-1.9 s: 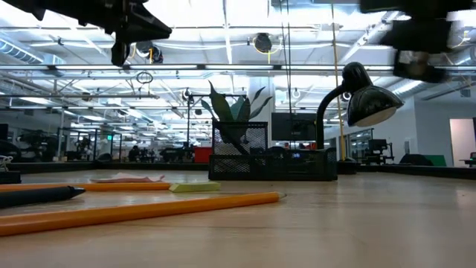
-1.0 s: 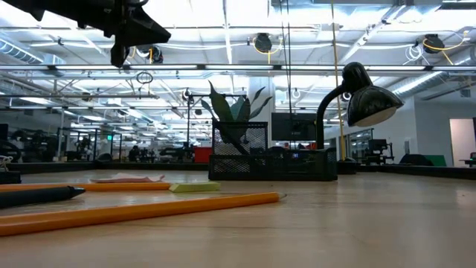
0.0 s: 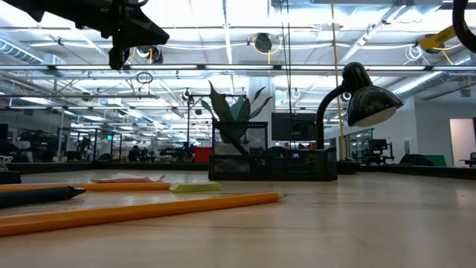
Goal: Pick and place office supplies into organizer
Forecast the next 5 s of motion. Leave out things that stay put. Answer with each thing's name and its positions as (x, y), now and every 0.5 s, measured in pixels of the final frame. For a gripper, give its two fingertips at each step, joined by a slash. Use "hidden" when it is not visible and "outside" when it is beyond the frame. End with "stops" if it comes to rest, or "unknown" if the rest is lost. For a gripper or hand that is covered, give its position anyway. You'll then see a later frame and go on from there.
robot's right gripper: outside outside outside outside outside outside outside outside outside outside (354, 142)/(354, 142)

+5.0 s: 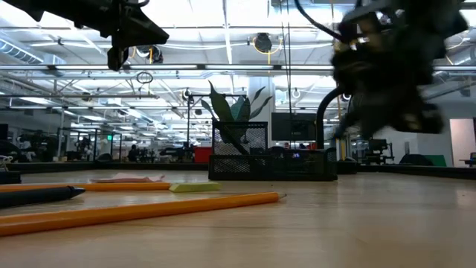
blue binder clip: (340, 131) (271, 96) (251, 104) (236, 114) (236, 133) (237, 153) (237, 168) stops
robot's left gripper: (169, 40)/(169, 36) (169, 41)/(169, 37) (169, 40)/(170, 36) (169, 40)/(170, 36) (169, 40)/(169, 36) (169, 40)/(169, 36) (169, 39)/(169, 36) (165, 43)/(166, 39) (108, 119)/(118, 111) (117, 127)/(131, 118) (64, 125)/(82, 123)
robot's right gripper: (354, 142)/(354, 142) (270, 109)/(270, 109) (239, 114)/(239, 114) (243, 128)/(243, 128) (234, 138)/(234, 138) (229, 131)/(231, 134) (213, 106)/(217, 113) (200, 71)/(203, 82) (296, 142)/(301, 154) (405, 215)/(401, 221) (419, 232)/(414, 239)

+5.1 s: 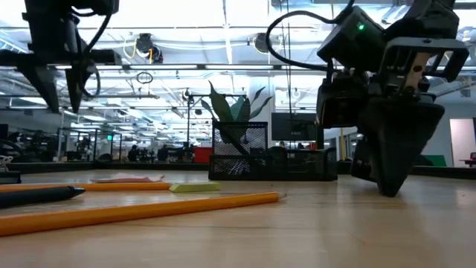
small silver clip: (4, 160) (4, 160) (4, 160) (4, 160) (4, 160) (3, 160) (2, 160) (2, 159) (28, 154) (106, 136) (181, 122)
robot's left gripper: (59, 115)/(77, 114) (80, 124)/(98, 121) (30, 131)/(51, 132) (0, 134)/(23, 138) outside/(18, 149) outside/(9, 163) outside/(9, 166) (0, 163)/(2, 164) (27, 155)/(28, 155) (111, 129)/(112, 129) (197, 111)/(197, 111)
robot's right gripper: (421, 231)/(416, 238) (382, 205)/(378, 213) (355, 173)/(352, 185) (371, 173)/(367, 186) (371, 174)/(367, 186) (371, 174)/(367, 186) (370, 174)/(366, 186) (366, 175)/(362, 187) (361, 176)/(358, 188) stops

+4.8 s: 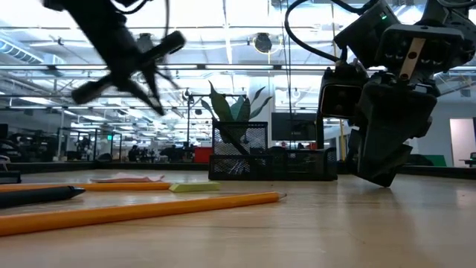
small silver clip: (167, 117) (202, 129) (234, 146) (246, 167) stops
robot's left gripper: (167, 116)/(167, 116) (215, 123)/(215, 123) (223, 131)/(224, 131) (221, 135)/(227, 128) (214, 129)/(223, 119) (113, 95)/(120, 90) (29, 114)/(32, 113) outside (12, 138)/(7, 136) outside outside
robot's right gripper: (359, 176)/(355, 188) (361, 179)/(358, 190) (363, 180)/(360, 191) (364, 181)/(360, 192) (368, 184)/(364, 195) (366, 182)/(361, 193) (322, 187)/(323, 195) (298, 175)/(303, 184) (294, 172)/(300, 182) (293, 171)/(299, 180) (291, 168)/(298, 178)

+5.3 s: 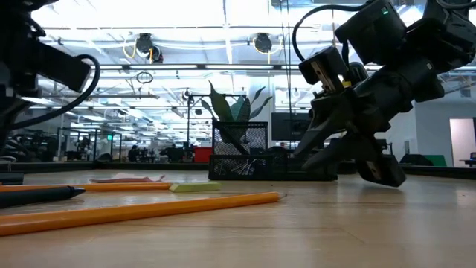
large black binder clip: (10, 175) (10, 175) (10, 175) (10, 175) (10, 175) (10, 175) (10, 175) (12, 174) (14, 174) (62, 143) (121, 106)
robot's left gripper: outside (36, 138)/(34, 138) (19, 156)/(14, 159) (16, 155)/(11, 158) (14, 155)/(9, 158) outside (9, 166)/(4, 170) (11, 167)/(8, 169) (16, 166)/(16, 166) (37, 143)/(37, 143) (122, 94)/(122, 94)

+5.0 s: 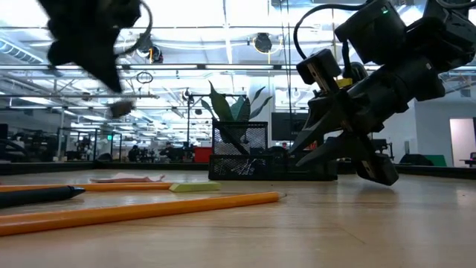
large black binder clip: (121, 106) (117, 2) hidden (198, 34) (221, 88) (233, 130) (236, 135) (239, 140) (239, 148) (241, 164) (241, 164)
robot's left gripper: (122, 94)/(122, 94) outside outside (193, 25)/(193, 25) (220, 79)/(220, 79) (228, 125)/(228, 125) (235, 125)/(235, 125) (234, 125)/(235, 125) (232, 127)/(237, 123) (231, 119)/(243, 108) (211, 62)/(220, 45)
robot's right gripper: (285, 163)/(292, 173) (286, 164)/(291, 174) (286, 164)/(291, 174) (288, 166)/(293, 175) (289, 167)/(294, 177) (292, 169)/(297, 178) (299, 170)/(304, 179) (298, 169)/(303, 179) (298, 169)/(303, 179) (292, 148)/(296, 160) (263, 18)/(259, 34)

